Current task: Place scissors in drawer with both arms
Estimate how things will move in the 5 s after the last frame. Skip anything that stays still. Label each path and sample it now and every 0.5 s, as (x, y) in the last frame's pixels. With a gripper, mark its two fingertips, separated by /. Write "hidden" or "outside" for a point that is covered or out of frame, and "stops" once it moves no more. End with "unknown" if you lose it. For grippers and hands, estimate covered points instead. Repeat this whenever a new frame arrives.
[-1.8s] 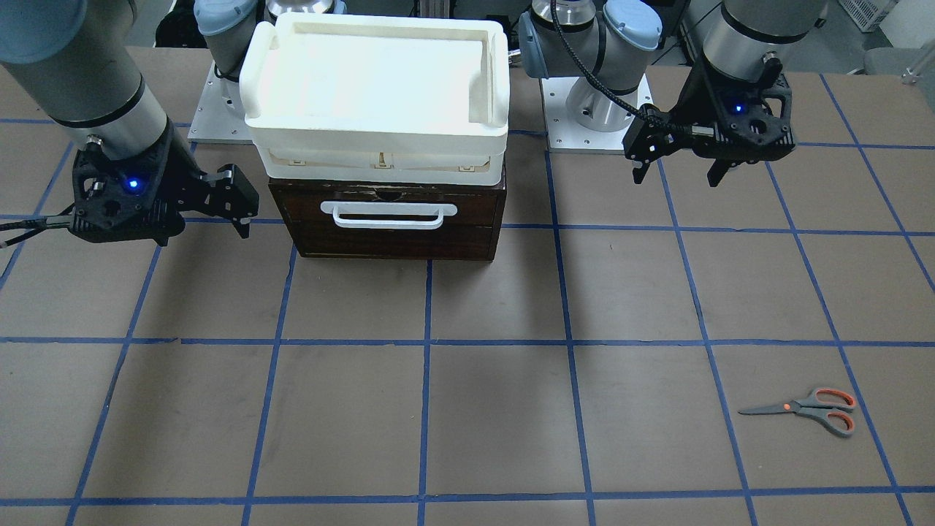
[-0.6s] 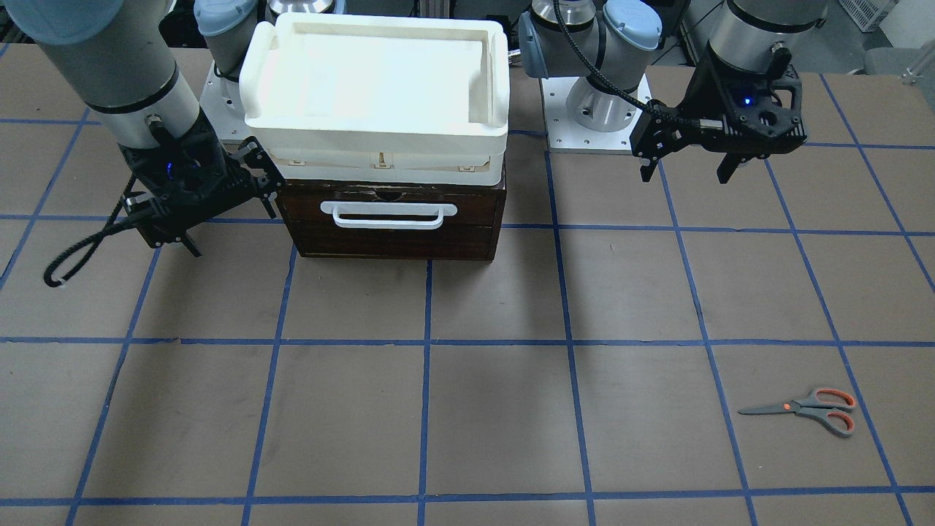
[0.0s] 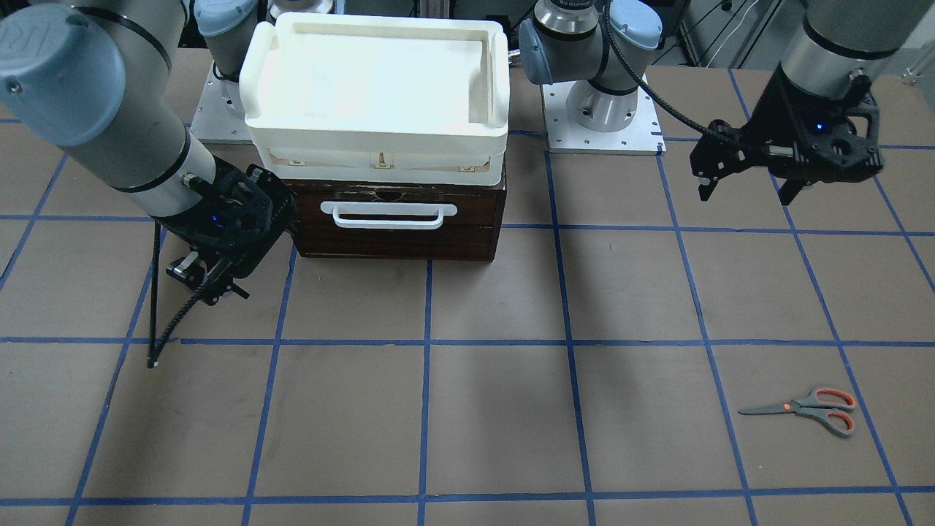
robot's left gripper: (776, 202)/(703, 198) (833, 253)/(762, 238) (851, 305)/(785, 275) (862, 339)/(804, 298) (865, 368)/(819, 318) (863, 390)/(829, 338) (846, 419)/(819, 366) (841, 441)/(816, 388) (820, 436)/(798, 385) (811, 434)/(792, 387) (808, 431)/(791, 391)
robot's right gripper: (288, 230)/(244, 286) (345, 223)/(325, 280) (375, 214)/(365, 268) (380, 220)/(376, 271) (371, 226)/(371, 274) (377, 226)/(378, 272) (383, 217)/(384, 264) (384, 218)/(385, 261) (382, 216)/(384, 258) (382, 209)/(384, 251) (383, 206)/(385, 247)

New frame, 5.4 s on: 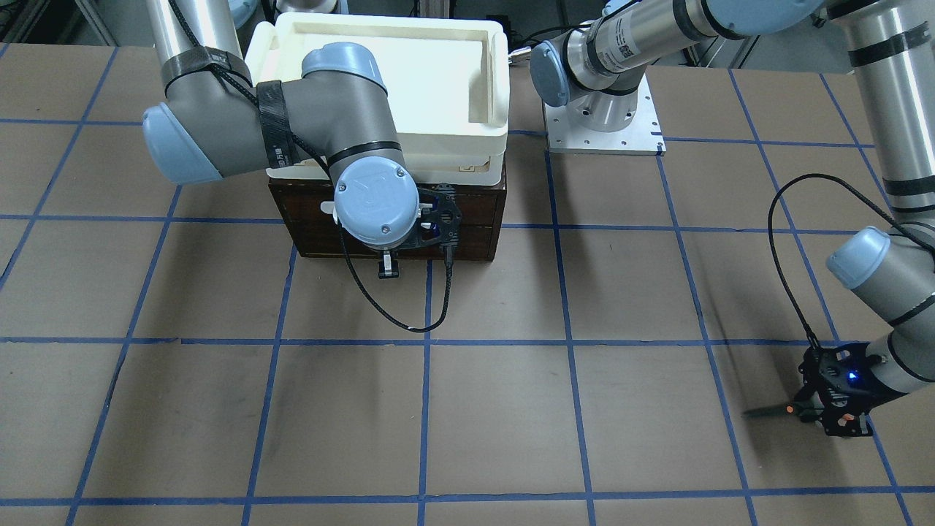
grey and orange scissors: (815, 411) (827, 406) (836, 401) (825, 386) (813, 370) (802, 355) (780, 342) (758, 331) (737, 322) (708, 311) (660, 298)
wooden drawer with white handle: (389, 207) (389, 211) (389, 215) (389, 222) (389, 229) (389, 235) (389, 244) (389, 249) stops
robot's left gripper: (804, 423)/(794, 399) (811, 419)/(803, 401) (829, 410)/(821, 392) (836, 397)/(828, 379) (822, 379)/(814, 360) (797, 364)/(788, 344) (767, 350)/(758, 330) (751, 343)/(742, 323) (729, 331)/(720, 311) (706, 321)/(697, 301) (653, 305)/(644, 285)
robot's right gripper: (382, 208)/(384, 246) (384, 224)/(385, 244) (381, 239)/(382, 253) (378, 253)/(379, 267) (378, 269)/(379, 284) (379, 281)/(380, 296) (381, 296)/(381, 311) (376, 309)/(376, 325) (375, 321)/(376, 338) (349, 330)/(349, 353) (263, 270)/(241, 325)

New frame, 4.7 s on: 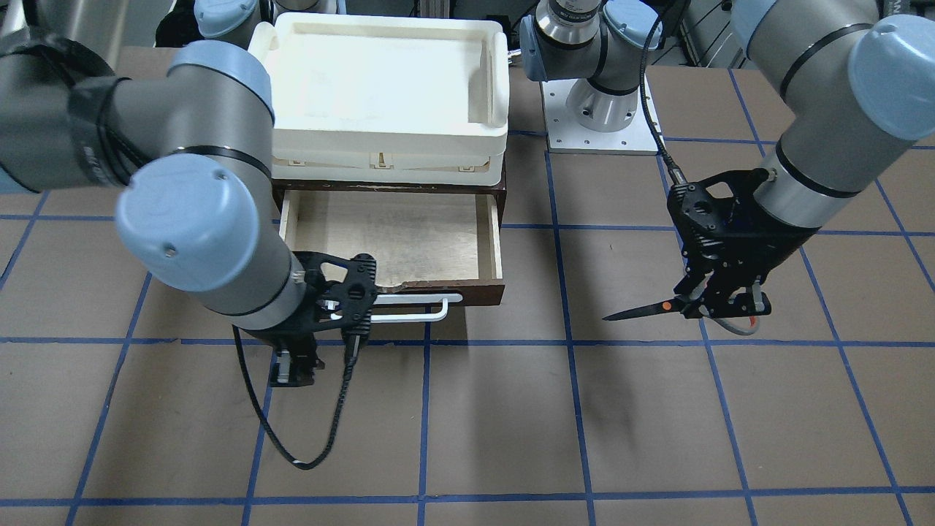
grey and orange scissors: (695, 307) (633, 291) (542, 268) (480, 249) (447, 245) (423, 248) (413, 247) (411, 251) (411, 256) (411, 262) (411, 264)
robot's left gripper: (688, 314)/(679, 294) (625, 299)/(616, 279) (536, 276)/(527, 258) (473, 253)/(465, 236) (436, 241)/(429, 224) (413, 250)/(406, 234) (405, 253)/(399, 236) (403, 254)/(398, 238) (401, 256)/(395, 239) (404, 267)/(388, 224) (427, 277)/(402, 229)
robot's right gripper: (323, 315)/(318, 355) (227, 222)/(191, 277) (230, 167)/(165, 192) (236, 170)/(168, 167) (237, 174)/(165, 164) (229, 176)/(154, 164) (220, 177)/(146, 161) (218, 182)/(143, 168) (217, 187)/(141, 174) (209, 194)/(130, 181) (210, 192)/(131, 179)

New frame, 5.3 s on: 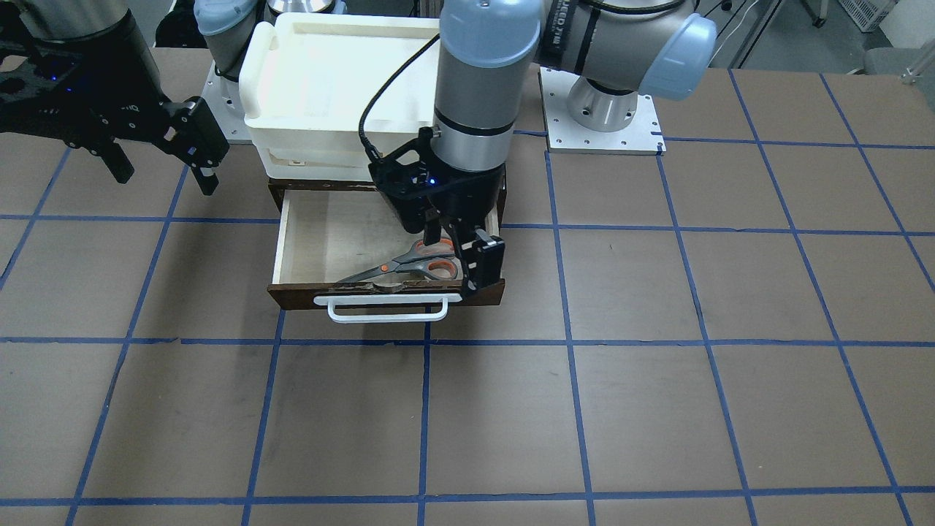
robot's left gripper: (471, 294)/(436, 247) (509, 298)/(465, 251) (552, 295)/(494, 255) (657, 278)/(583, 250) (671, 217)/(598, 209) (670, 205)/(600, 203) (680, 217)/(611, 219) (678, 216)/(610, 219) (669, 213)/(602, 214) (689, 212)/(622, 214) (696, 213)/(629, 216)

